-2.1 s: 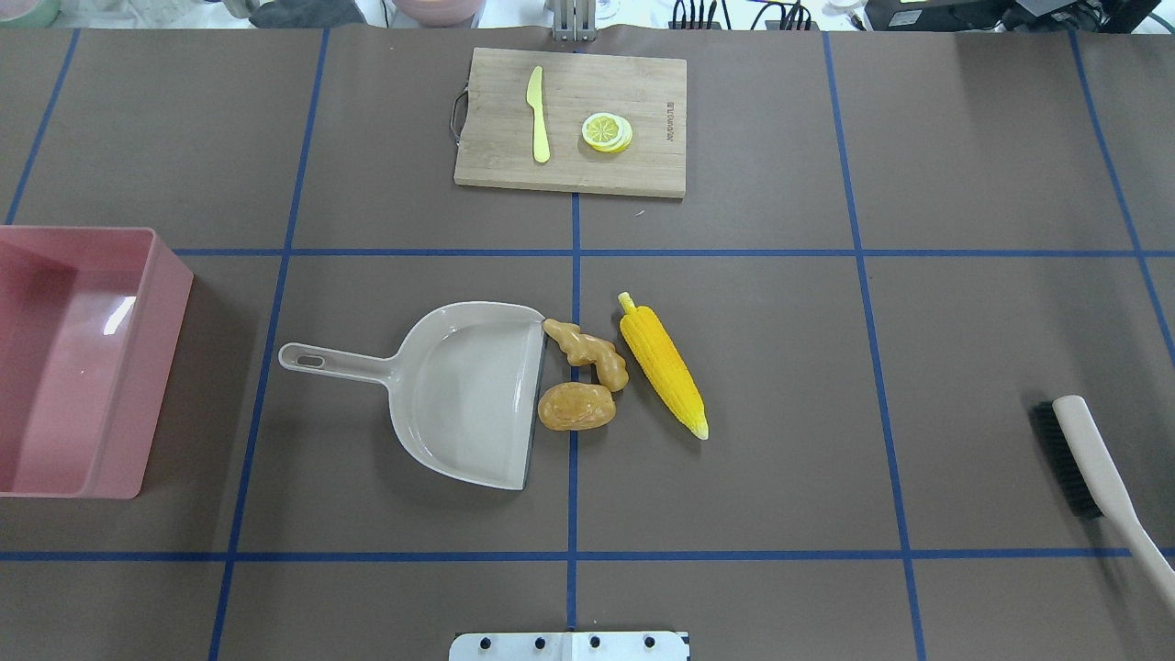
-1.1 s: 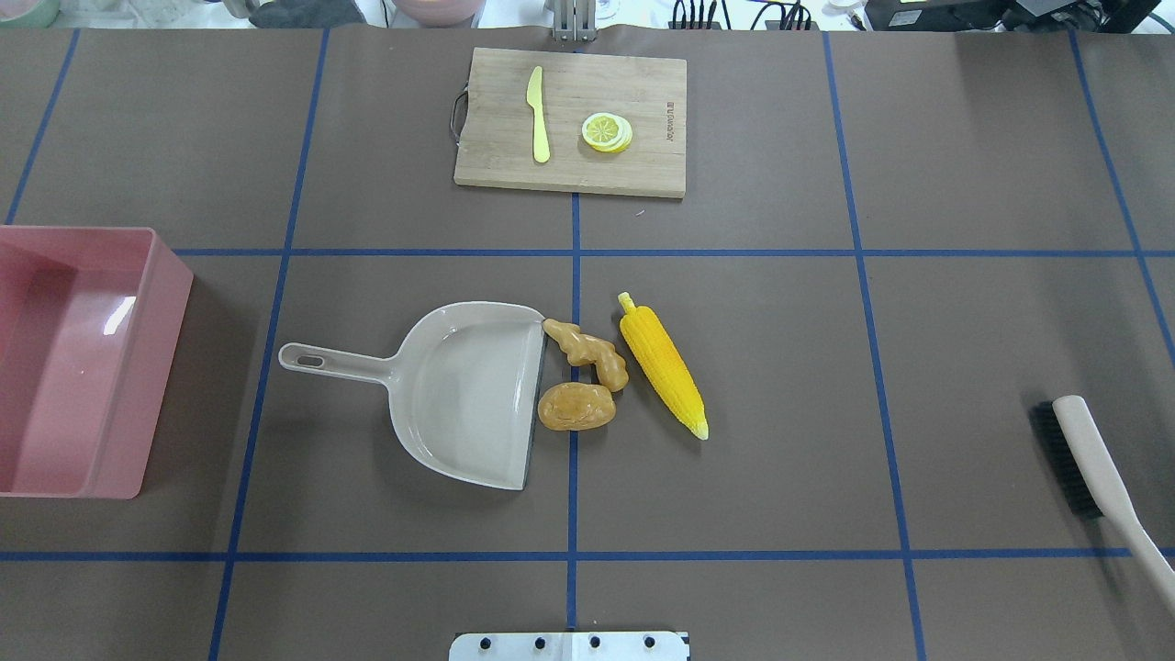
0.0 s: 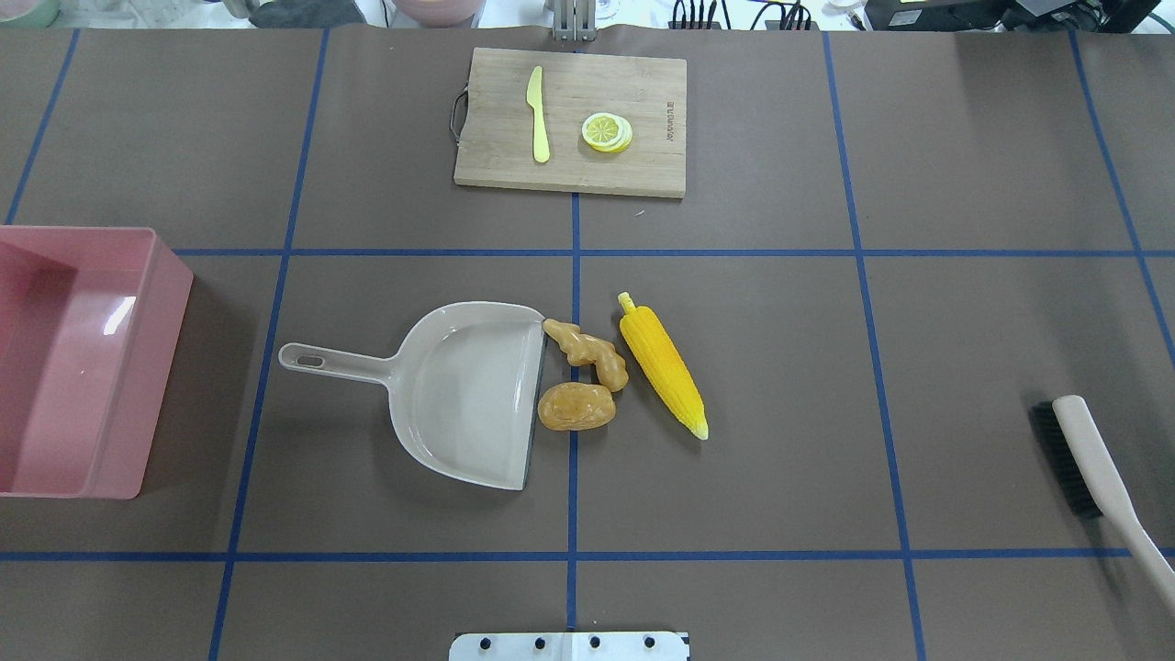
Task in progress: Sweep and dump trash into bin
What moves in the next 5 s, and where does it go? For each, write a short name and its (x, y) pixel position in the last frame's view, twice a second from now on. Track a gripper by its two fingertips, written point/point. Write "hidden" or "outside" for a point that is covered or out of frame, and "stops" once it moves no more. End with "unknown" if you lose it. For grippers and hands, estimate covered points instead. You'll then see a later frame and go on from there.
robot's left gripper: outside (18, 191)/(58, 242) (181, 206)/(202, 269) (254, 245)/(255, 314) (316, 300)/(307, 371) (319, 308)/(309, 378) (316, 309)/(307, 378) (320, 309)/(310, 375) (326, 314)/(316, 379) (335, 326)/(323, 391) (337, 328)/(324, 393)
robot's right gripper: outside outside outside (1136, 426)/outside (1101, 463)/(1173, 449) (1084, 500)/(1155, 488) (1112, 523)/outside (1123, 542)/outside (1107, 548)/outside (1094, 544)/(1164, 530) (1083, 545)/(1151, 533)

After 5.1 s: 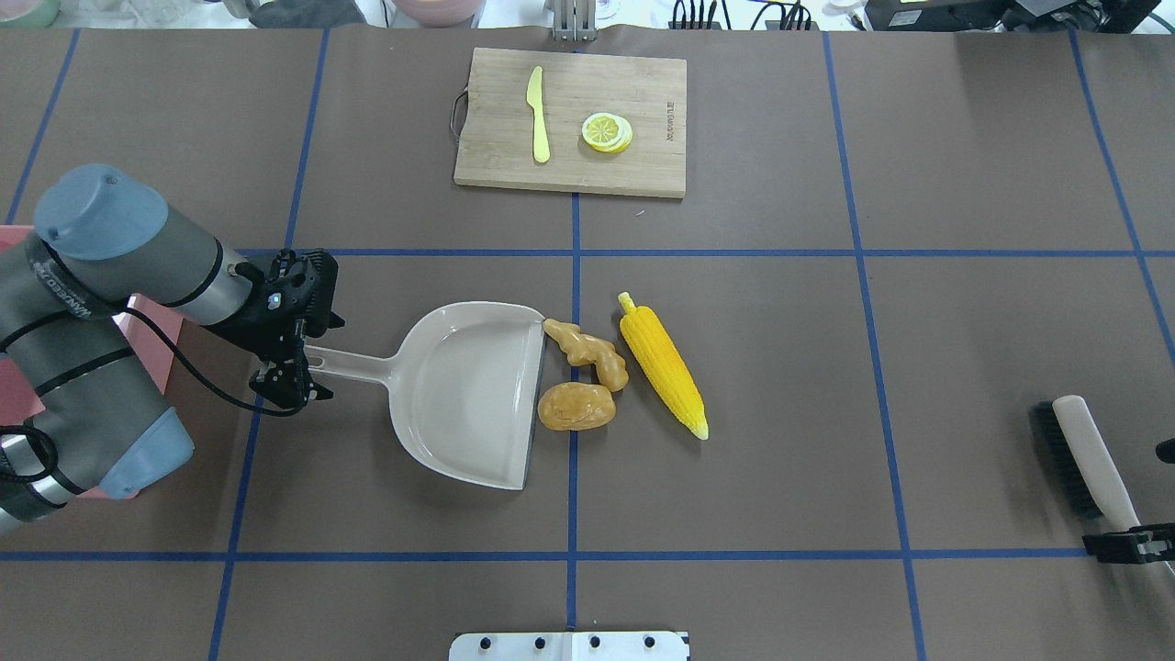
white brush with black bristles: (1100, 481) (1095, 491) (1090, 482) (1083, 438) (1075, 393) (1028, 321) (926, 265) (823, 292) (781, 341) (773, 388) (753, 429)
robot's right gripper: (1085, 546)/(1146, 535) (1100, 551)/(1124, 547) (1099, 564)/(1118, 560) (1108, 530)/(1127, 527) (1088, 462)/(1108, 458) (1037, 382)/(1057, 377) (931, 313)/(951, 308) (805, 337)/(824, 333) (759, 395)/(779, 394) (765, 462)/(786, 460) (740, 476)/(760, 474)

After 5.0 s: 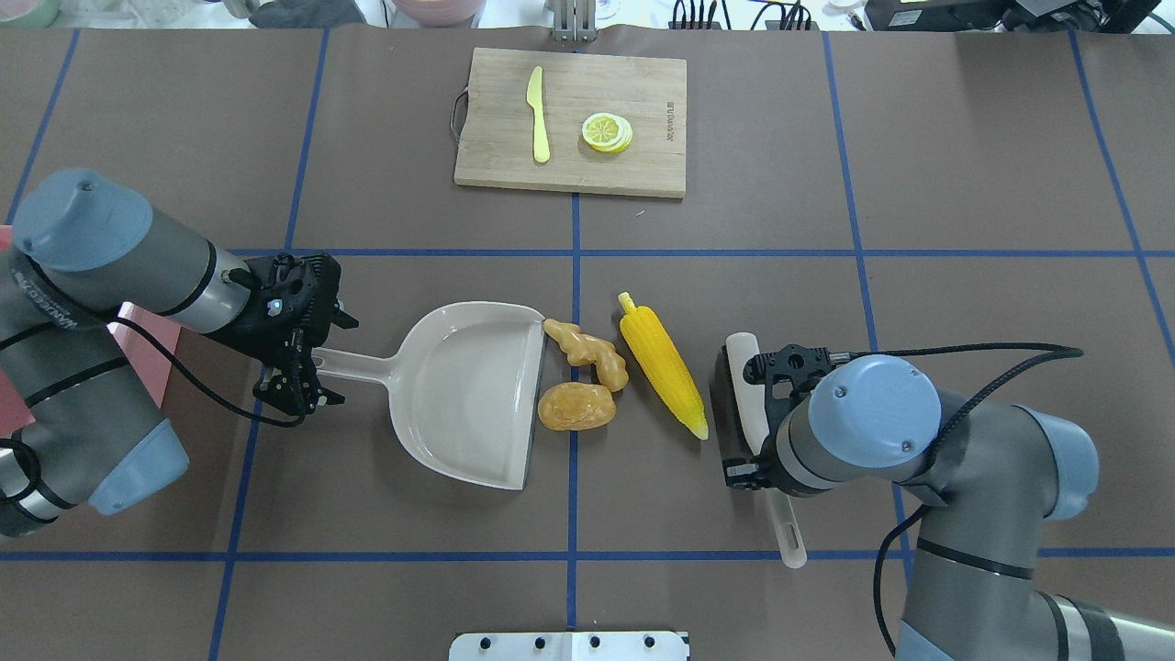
white brush with black bristles: (756, 432) (712, 407) (679, 401) (645, 407) (609, 404) (567, 396) (524, 387) (512, 380) (549, 375) (567, 391) (549, 403)
yellow corn cob: (663, 365) (661, 365) (642, 366) (607, 367) (575, 367) (544, 366) (513, 364) (495, 364) stops
tan ginger root: (587, 353) (587, 353) (579, 353) (555, 353) (525, 356) (500, 361) (474, 366) (459, 369) stops
brown potato: (576, 406) (576, 406) (573, 409) (558, 417) (527, 423) (500, 432) (474, 442) (457, 448) stops
robot's left gripper: (351, 328)/(336, 398) (349, 329)/(335, 398) (349, 327)/(335, 396) (354, 315)/(342, 384) (354, 304)/(343, 374) (347, 300)/(337, 370) (340, 305)/(330, 375) (329, 319)/(319, 388) (333, 334)/(322, 401) (337, 344)/(326, 409) (329, 349)/(318, 413)
robot's right gripper: (743, 478)/(763, 476) (700, 455)/(720, 453) (666, 445)/(686, 445) (630, 457)/(650, 458) (593, 454)/(614, 455) (536, 444)/(557, 445) (486, 432)/(508, 434) (459, 423)/(481, 427) (503, 399)/(524, 404) (546, 444)/(568, 445) (525, 454)/(546, 454)

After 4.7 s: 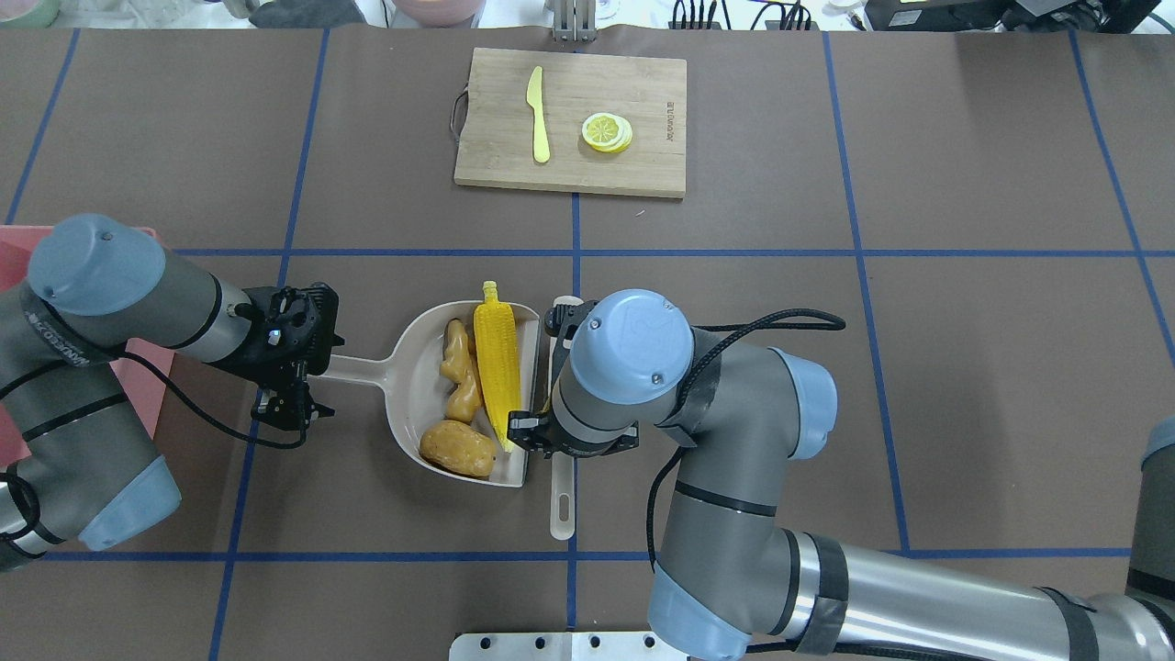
beige dustpan: (446, 389) (446, 389) (427, 385) (410, 384) stops
white brush with black bristles: (562, 402) (542, 404) (497, 390) (471, 380) (478, 379) (492, 381) (504, 383) (533, 384) (588, 374) (658, 347) (724, 322)
yellow corn cob: (497, 364) (497, 364) (466, 360) (440, 356) (440, 356) (453, 357) stops
tan ginger root: (461, 369) (461, 369) (439, 365) (423, 365) stops
brown potato: (457, 448) (457, 448) (441, 446) (423, 443) stops
robot's left gripper: (335, 346)/(324, 410) (324, 351)/(313, 416) (321, 352)/(310, 417) (321, 354)/(310, 416) (319, 355)/(309, 416) (319, 355)/(308, 416) (319, 355)/(308, 416) (319, 357)/(308, 416) (312, 359)/(302, 418) (312, 372)/(306, 407) (313, 373)/(308, 404)
robot's right gripper: (541, 454)/(562, 455) (513, 448)/(534, 448) (468, 435)/(490, 436) (445, 426)/(467, 427) (460, 428)/(482, 429) (475, 430)/(496, 431) (481, 431)/(502, 432) (503, 433)/(524, 434) (582, 420)/(604, 420) (664, 378)/(686, 378) (716, 376)/(739, 374)

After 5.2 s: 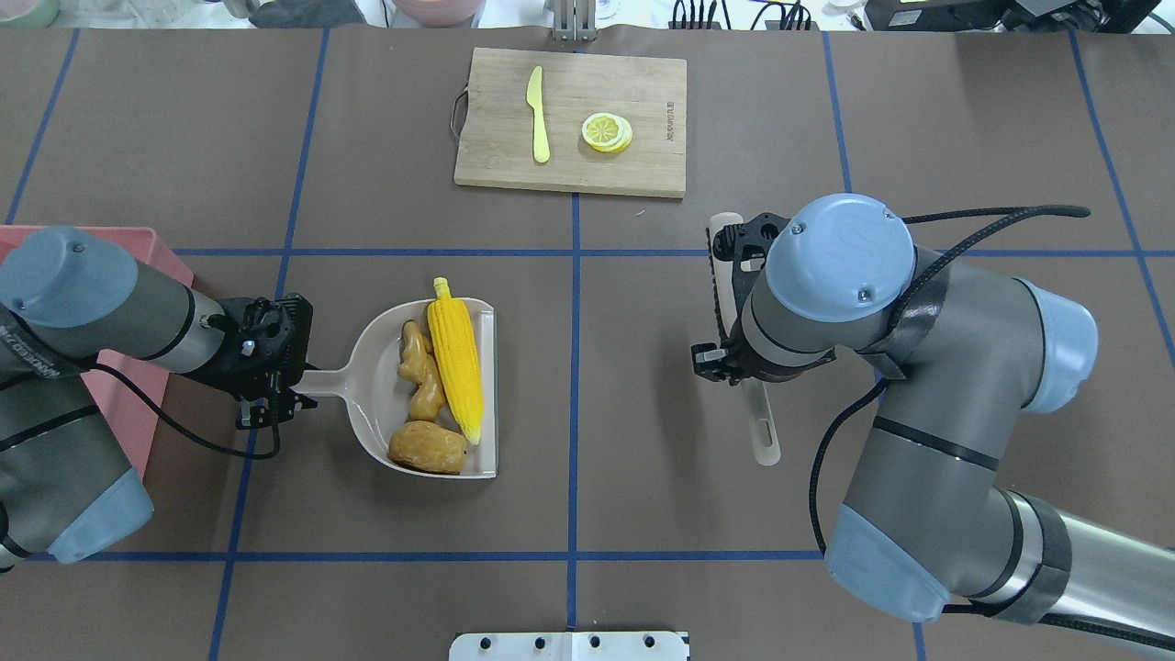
beige dustpan: (409, 387) (411, 391) (418, 386) (429, 375) (407, 353) (289, 341) (98, 349) (3, 397) (0, 462) (0, 492) hidden
white brush with black bristles: (738, 325) (809, 307) (912, 297) (1012, 297) (1060, 317) (1076, 333) (1074, 342) (1071, 349) (1064, 361) (1058, 385) (1053, 414)
yellow corn cob: (457, 360) (459, 364) (467, 358) (480, 345) (454, 319) (327, 304) (113, 311) (7, 380) hidden hidden hidden
tan ginger root: (420, 369) (422, 373) (431, 368) (444, 357) (420, 337) (297, 330) (90, 352) (0, 382) hidden hidden hidden
brown potato: (428, 446) (427, 452) (436, 447) (452, 436) (434, 418) (318, 408) (114, 416) (8, 452) hidden hidden hidden
robot's left gripper: (313, 375)/(309, 403) (314, 376)/(310, 401) (319, 374)/(315, 399) (333, 368)/(330, 394) (328, 358)/(328, 385) (186, 361)/(189, 389) outside outside outside outside outside
robot's right gripper: (730, 377)/(752, 374) (806, 363)/(829, 359) (892, 363)/(916, 358) (1030, 362)/(1054, 354) (1070, 379)/(1092, 373) (1076, 392)/(1097, 388) (1073, 398)/(1092, 395) (1064, 402)/(1083, 400) (1053, 412)/(1072, 411) (1053, 442)/(1072, 442) (1047, 484)/(1066, 485)

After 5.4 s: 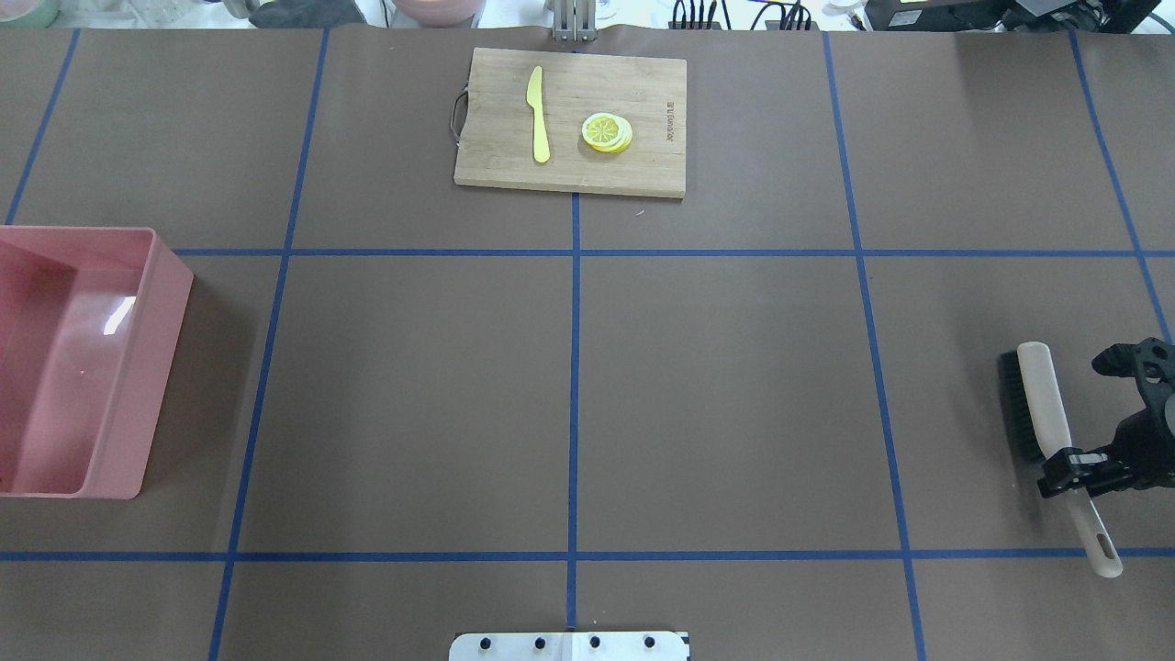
beige dustpan: hidden hidden hidden hidden hidden hidden (0, 292) (97, 290) (222, 319) (330, 348) (430, 375)
robot's left gripper: outside outside outside outside outside outside outside outside (116, 293)/(106, 324) (247, 331)/(238, 358) (333, 337)/(324, 362)
robot's right gripper: (1042, 490)/(1069, 490) (1024, 484)/(1092, 485) (1038, 435)/(1107, 437) (1069, 359)/(1139, 370) (1164, 281)/outside outside outside outside outside outside outside

